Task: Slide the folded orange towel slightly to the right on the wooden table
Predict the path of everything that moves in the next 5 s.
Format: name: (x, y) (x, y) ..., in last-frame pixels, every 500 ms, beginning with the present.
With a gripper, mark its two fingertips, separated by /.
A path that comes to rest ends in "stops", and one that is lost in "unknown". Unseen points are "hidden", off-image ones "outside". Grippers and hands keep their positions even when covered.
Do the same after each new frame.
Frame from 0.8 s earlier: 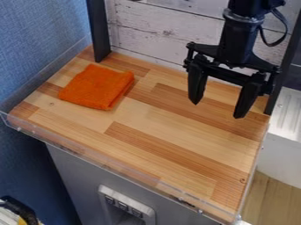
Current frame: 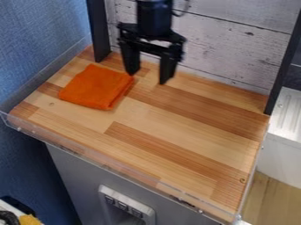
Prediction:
folded orange towel: (97, 88) (97, 88) (97, 88) (97, 88) (97, 88) (97, 88) (98, 88) (102, 91) (106, 94) (111, 95) (112, 94)
black robot gripper: (131, 75)/(162, 84) (102, 58)/(125, 63) (89, 51)/(109, 57) (91, 65)/(99, 67) (97, 85)/(101, 86) (101, 91)/(105, 93) (102, 93)/(105, 94) (104, 95)/(111, 97) (103, 94)/(117, 98) (99, 89)/(122, 96) (100, 88)/(123, 96)

